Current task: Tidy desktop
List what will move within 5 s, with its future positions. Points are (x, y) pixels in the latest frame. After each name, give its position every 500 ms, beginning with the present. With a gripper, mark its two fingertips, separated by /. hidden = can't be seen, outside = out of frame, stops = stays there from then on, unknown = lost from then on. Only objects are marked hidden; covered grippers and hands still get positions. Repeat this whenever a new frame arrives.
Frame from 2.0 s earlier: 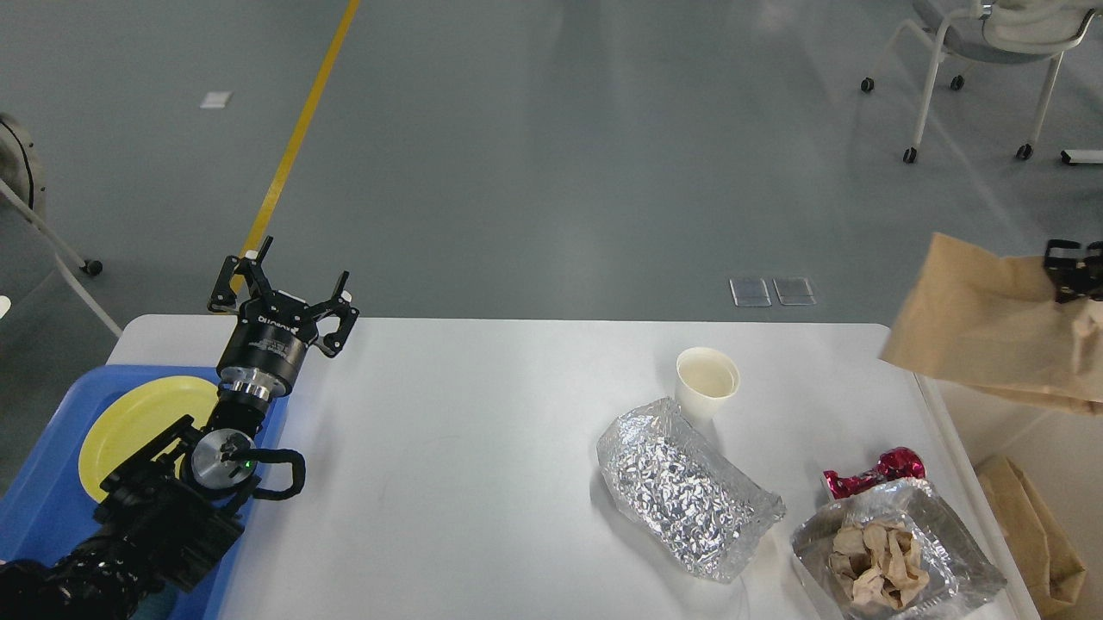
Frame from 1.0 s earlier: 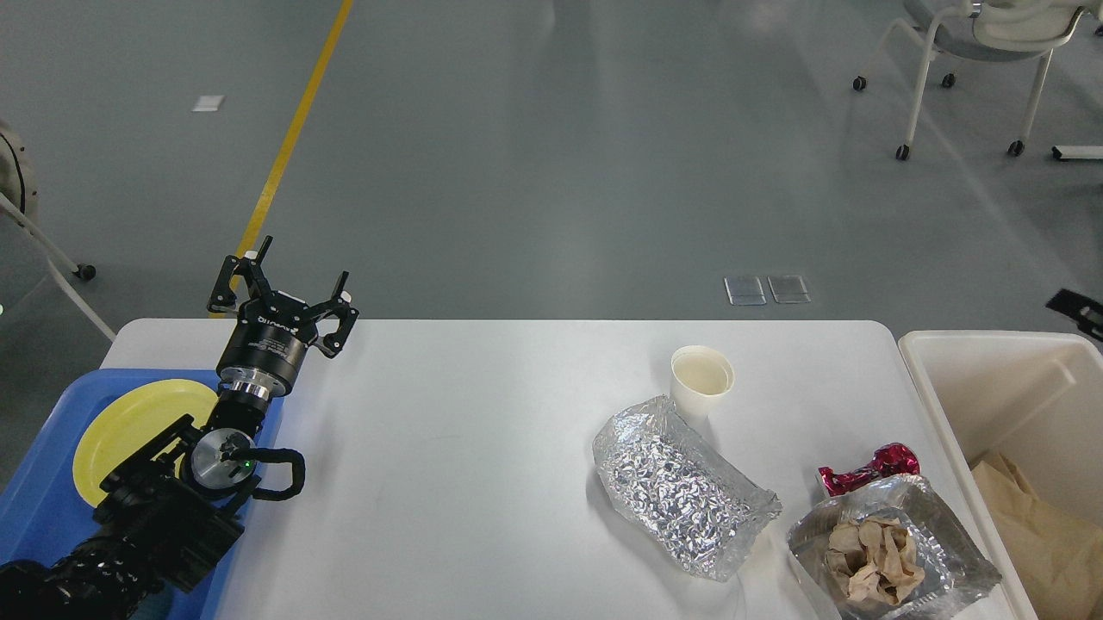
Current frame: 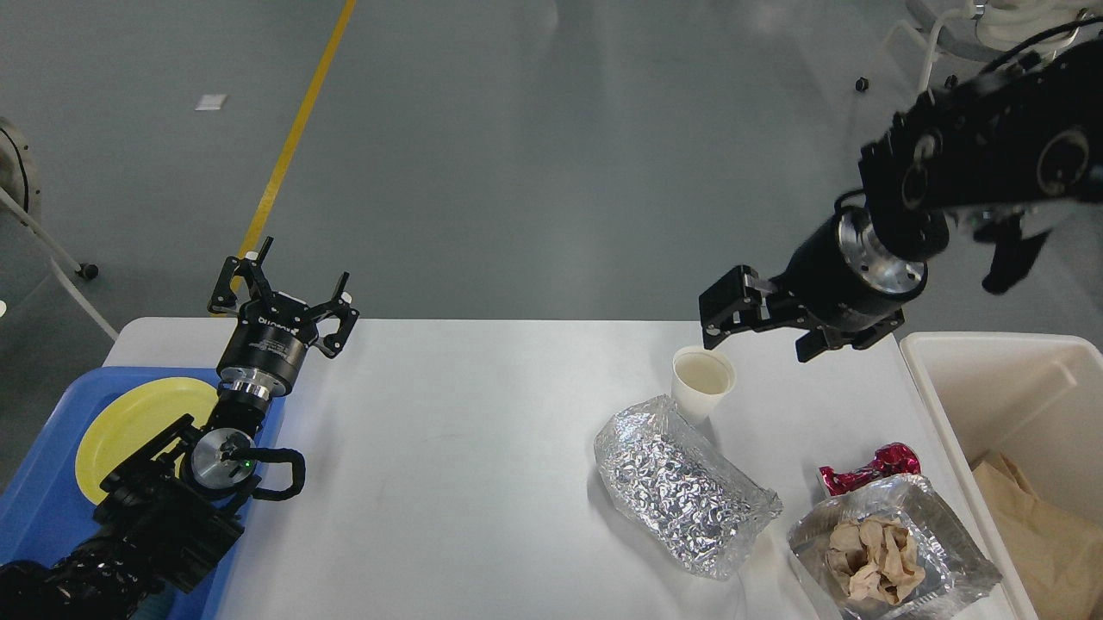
foil tray with crumpled paper: (894, 548) (894, 548) (894, 548) (894, 548) (913, 552) (901, 439) (865, 277) (750, 298) (1008, 350) (1042, 431) hidden
robot's right gripper: (719, 361)/(805, 370) (874, 531)/(959, 583) (898, 618)/outside outside outside (937, 559)/(937, 559) (909, 329)/(909, 329) (805, 345)/(805, 345) (1085, 385)/(1085, 385) outside (1070, 354)/outside

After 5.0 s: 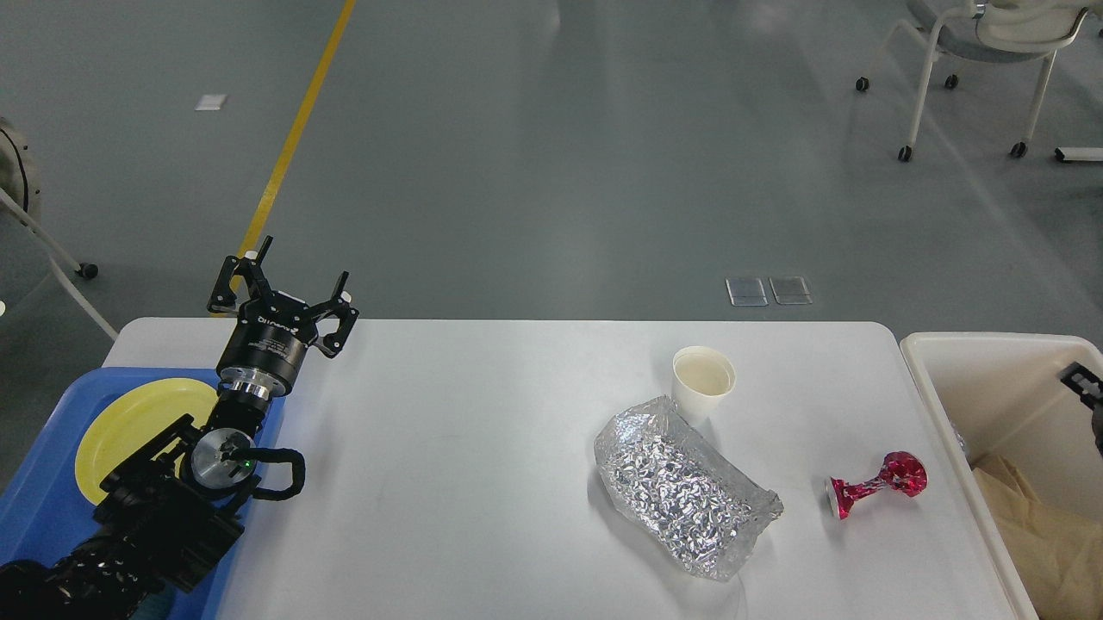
white paper cup: (705, 382) (705, 382) (705, 382) (705, 382) (702, 382) (697, 373) (710, 319) hidden hidden hidden hidden
robot's right gripper: (1075, 365)/outside (832, 246)/(900, 281) (686, 366)/(763, 372) (720, 370)/(781, 393) (718, 396)/(731, 403) (719, 385)/(719, 385) (750, 293)/(750, 293) (890, 323)/(890, 323) outside (1101, 431)/outside (945, 210)/(1009, 249)

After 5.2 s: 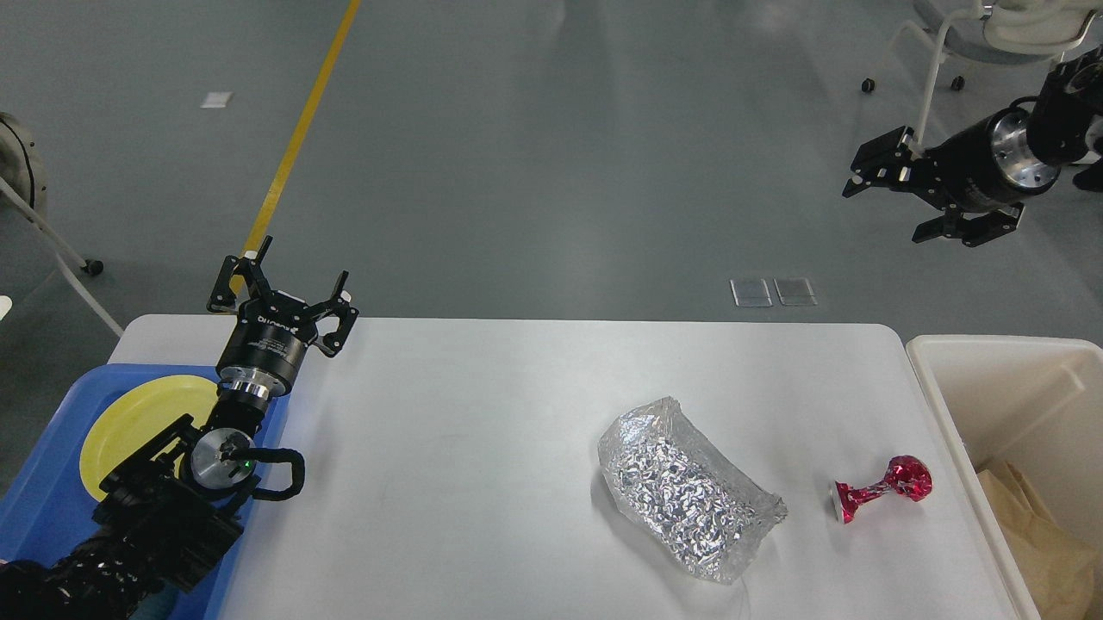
crushed red can: (881, 486) (881, 486) (881, 486) (879, 485) (870, 475) (889, 438) (971, 381) (1051, 382) hidden hidden hidden
robot's right gripper: (846, 196)/(912, 235) (798, 393)/(882, 416) (852, 418)/(898, 478) (871, 482)/(882, 497) (866, 481)/(866, 481) (834, 341)/(834, 341) (844, 334)/(844, 334) (1057, 412)/outside (1031, 355)/(1095, 402) (761, 266)/(828, 299) (747, 390)/(822, 412)

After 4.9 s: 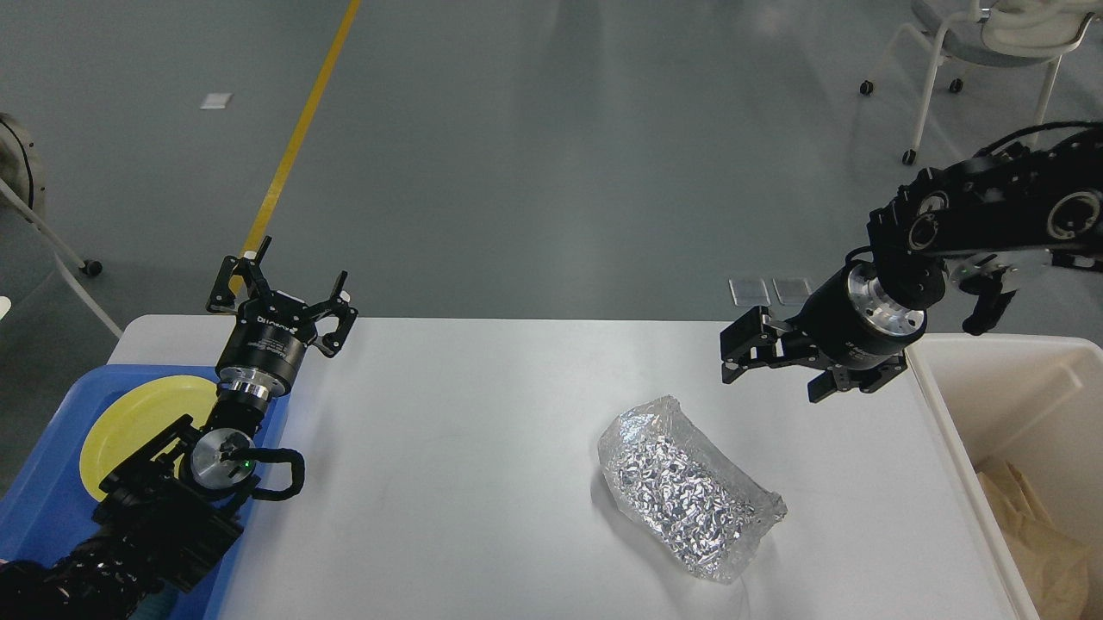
crinkled silver foil container: (686, 489) (686, 489) (686, 489) (684, 487) (689, 446) (740, 340) (836, 306) (1074, 389) (1005, 468) (989, 468) (989, 468)
robot's right gripper: (740, 384)/(816, 403) (763, 489)/(832, 526) (706, 517)/(762, 567) (732, 542)/(732, 542) (740, 527)/(740, 527) (788, 332)/(788, 332) (921, 325)/(921, 325) outside (1092, 451)/outside (956, 225)/(1015, 267) (772, 325)/(840, 356)

